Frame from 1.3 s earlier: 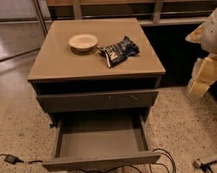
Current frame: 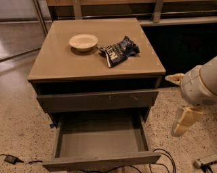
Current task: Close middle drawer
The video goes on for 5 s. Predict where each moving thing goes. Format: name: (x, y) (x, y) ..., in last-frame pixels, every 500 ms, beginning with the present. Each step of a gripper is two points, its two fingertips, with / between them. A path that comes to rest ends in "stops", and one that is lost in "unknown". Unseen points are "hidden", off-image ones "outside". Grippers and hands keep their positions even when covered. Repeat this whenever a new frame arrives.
robot gripper: (165, 78)/(175, 135) (164, 88)/(172, 141) (163, 98)/(168, 148) (157, 111)/(161, 154) (147, 133)/(150, 154) (145, 152)/(146, 159) (143, 159)/(144, 161) (142, 160)/(143, 162) (139, 162)/(140, 165) (133, 162)/(134, 165) (129, 163)/(130, 166)

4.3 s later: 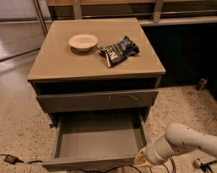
gray wooden drawer: (101, 139) (101, 139) (101, 139) (101, 138) (101, 138) (101, 135) (101, 131) (100, 126) (100, 121) (100, 119) (100, 119)
robot gripper: (135, 162)/(136, 165) (130, 163)/(131, 165) (129, 163)/(130, 166) (129, 163)/(130, 166) (129, 163)/(130, 166) (126, 156)/(129, 165) (123, 150)/(128, 165) (121, 142)/(123, 147) (120, 137)/(121, 139) (120, 134)/(121, 137) (119, 132)/(122, 140)

